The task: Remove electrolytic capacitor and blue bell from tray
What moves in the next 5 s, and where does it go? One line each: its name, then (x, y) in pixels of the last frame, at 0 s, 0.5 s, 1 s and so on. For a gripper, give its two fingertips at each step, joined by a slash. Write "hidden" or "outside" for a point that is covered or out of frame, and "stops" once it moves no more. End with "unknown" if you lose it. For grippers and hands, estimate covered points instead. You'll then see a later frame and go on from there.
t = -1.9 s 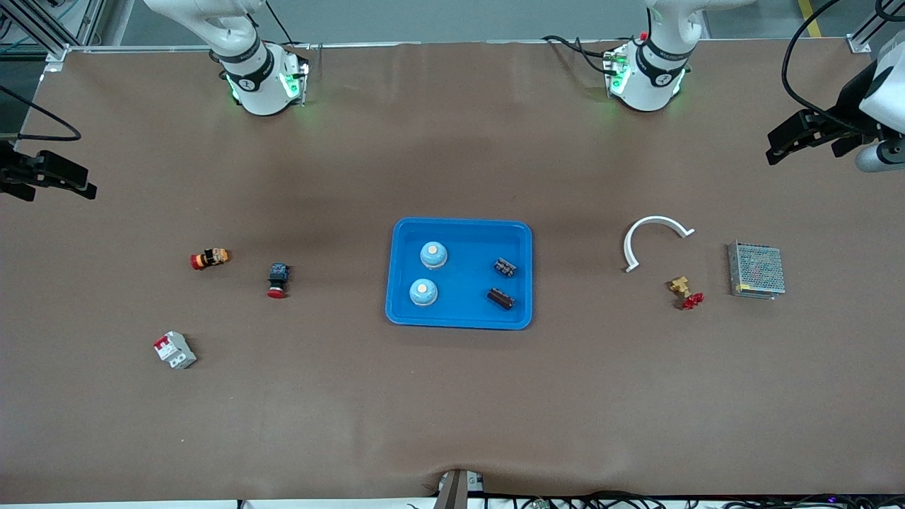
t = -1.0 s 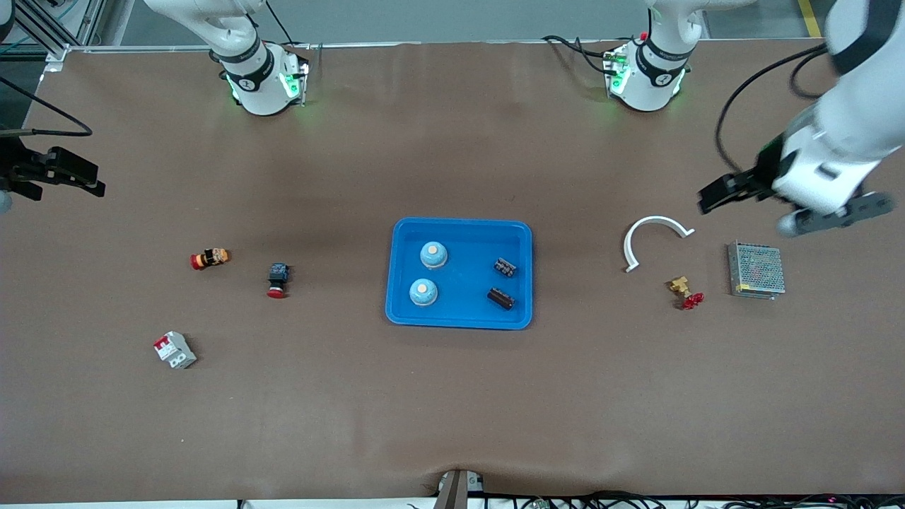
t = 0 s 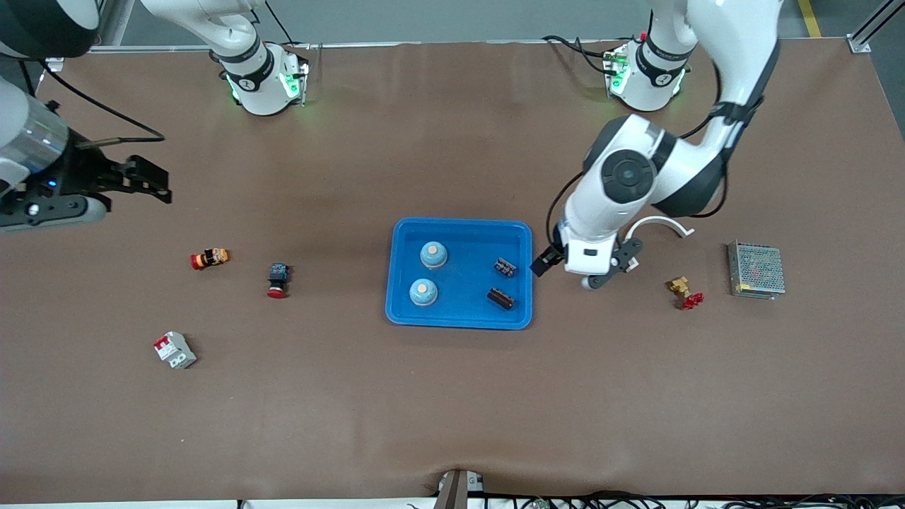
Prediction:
robot's left gripper: (540, 269)/(570, 242) (513, 273)/(535, 248) (499, 275)/(515, 253) (497, 275)/(511, 256) (500, 271)/(507, 261) (496, 276)/(503, 266) (551, 287)/(560, 275) (635, 287)/(646, 276) (690, 272)/(702, 261) (717, 258)/(729, 248) (737, 243)/(750, 235)
robot's right gripper: (113, 207)/(169, 199) (182, 221)/(234, 217) (254, 232)/(304, 232) (291, 237)/(338, 239) (324, 242)/(370, 244) (339, 251)/(384, 253) (368, 246)/(411, 249) (387, 251)/(429, 254) (405, 249)/(444, 252) (410, 248)/(448, 251) (412, 245)/(450, 247)

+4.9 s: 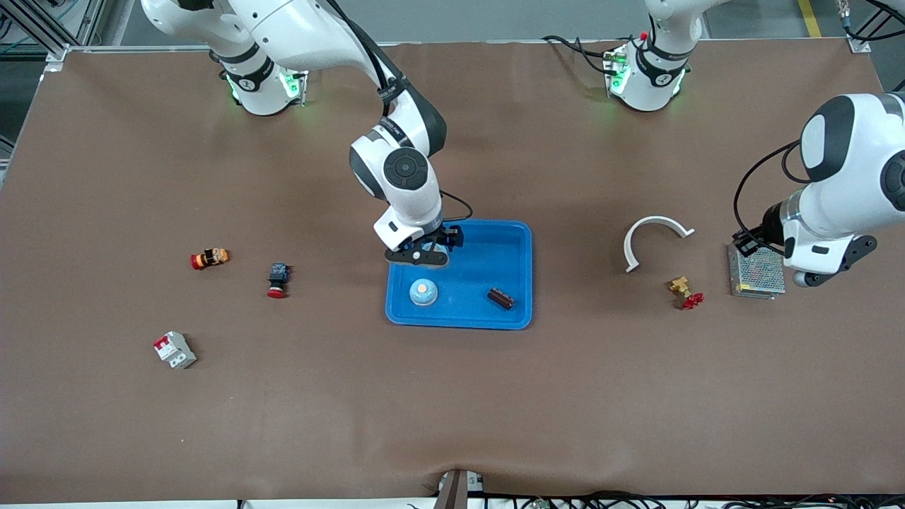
light blue bell: (433, 255) (433, 255) (433, 255) (433, 255) (433, 255) (433, 255) (433, 255) (433, 255) (419, 258) (392, 265) (348, 285)
robot's left gripper: (738, 245)/(751, 236) (723, 247)/(735, 239) (691, 260)/(700, 252) (676, 263)/(684, 255) (666, 261)/(673, 252) (655, 263)/(667, 248) (646, 277)/(670, 248) (587, 305)/(608, 273) (523, 310)/(542, 277) (494, 304)/(508, 279) (495, 305)/(506, 283)
robot's right gripper: (412, 245)/(450, 247) (414, 246)/(450, 249) (416, 248)/(452, 250) (416, 249)/(452, 251) (417, 251)/(452, 253) (417, 252)/(452, 254) (423, 253)/(447, 255) (423, 255)/(448, 256) (414, 253)/(440, 255) (375, 259)/(403, 259) (334, 281)/(363, 276)

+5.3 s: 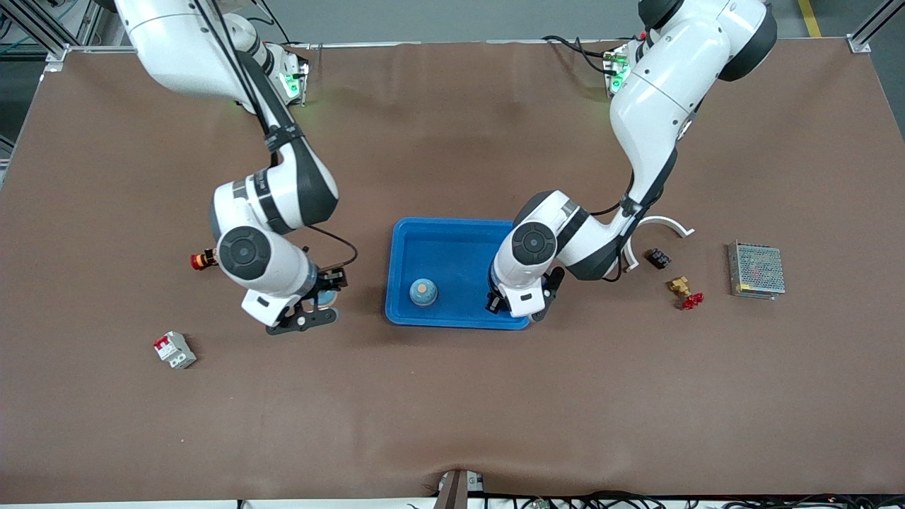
light blue bell: (324, 296) (285, 308) (259, 318) (239, 331) (230, 341) stops
dark brown cylindrical capacitor: (501, 298) (501, 298) hidden hidden hidden hidden hidden (660, 314) stops
robot's left gripper: (492, 303)/(502, 282) (494, 301)/(499, 290) (518, 314)/(524, 302) (601, 316)/(608, 304) (638, 312)/(646, 302) (675, 309)/(684, 300) (664, 310)/(673, 301) (654, 315)/(663, 305) (655, 327)/(679, 301) (668, 321)/(697, 292) (705, 300)/(743, 273)
robot's right gripper: (308, 293)/(336, 287) (270, 308)/(298, 297) (247, 317)/(274, 304) (220, 335)/(245, 320) (213, 348)/(237, 332) (214, 354)/(238, 338) (216, 355)/(239, 339) (216, 356)/(239, 340) (208, 359)/(241, 337) (212, 359)/(246, 336) (243, 333)/(282, 320)

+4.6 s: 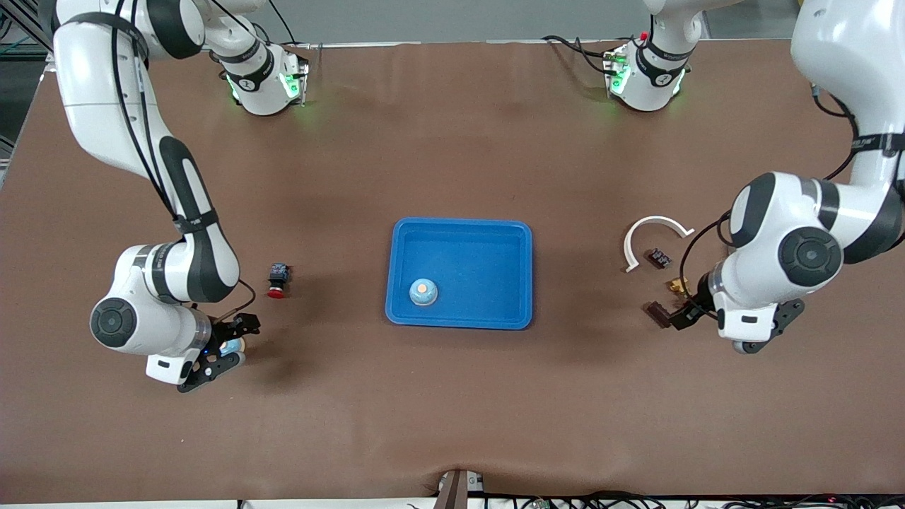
robot's left gripper: (676, 318)/(707, 289) (726, 292)/(766, 265) (775, 259)/(825, 237) (805, 219)/(864, 203) (802, 182)/(862, 167) (798, 167)/(859, 155) (811, 178)/(873, 166) (804, 174)/(863, 163) (790, 169)/(850, 160) (789, 169)/(848, 160) (773, 168)/(832, 161)
robot's right gripper: (219, 351)/(254, 331) (255, 326)/(296, 316) (311, 300)/(352, 300) (357, 285)/(398, 290) (394, 278)/(433, 287) (394, 280)/(433, 289) (405, 283)/(442, 291) stops

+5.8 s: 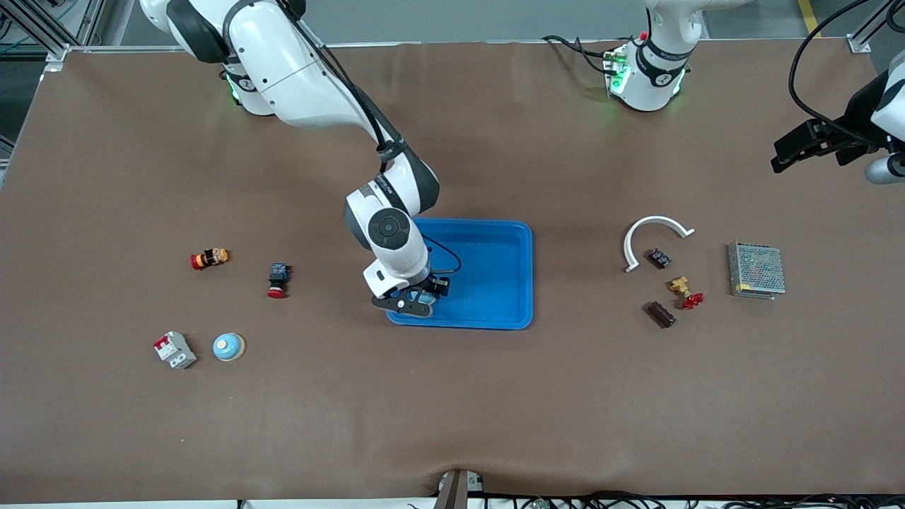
light blue bell: (423, 293) (408, 296) (393, 300) (376, 304) (352, 312) (325, 321) (307, 329) (297, 333) stops
robot's right gripper: (413, 289)/(438, 294) (409, 284)/(435, 290) (390, 288)/(418, 292) (360, 298)/(389, 299) (338, 308)/(367, 307) (308, 320)/(337, 315) (294, 329)/(321, 322) (281, 335)/(307, 326) stops

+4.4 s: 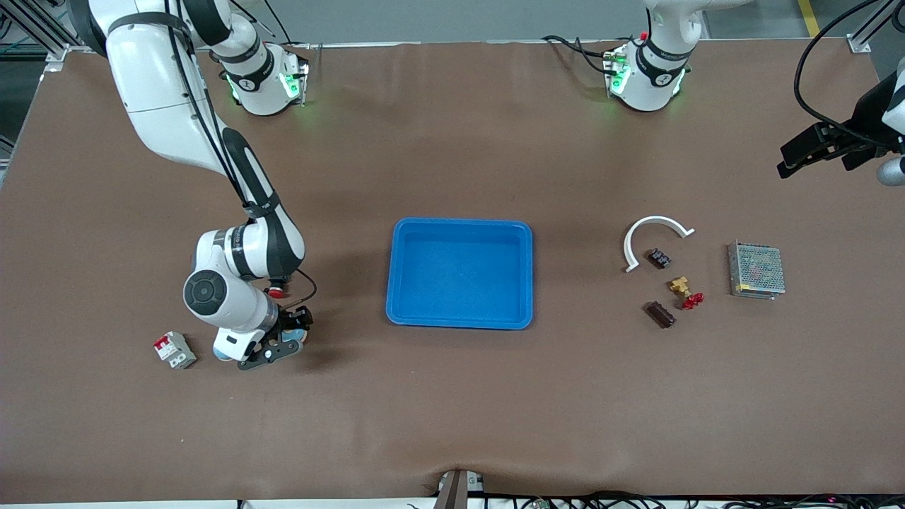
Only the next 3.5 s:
robot's right gripper: (280, 336)/(305, 327) (281, 336)/(307, 326) (269, 339)/(305, 327) (255, 336)/(294, 325) (194, 277)/(239, 266) (120, 203)/(174, 199) (113, 161)/(173, 157) (97, 146)/(158, 142)

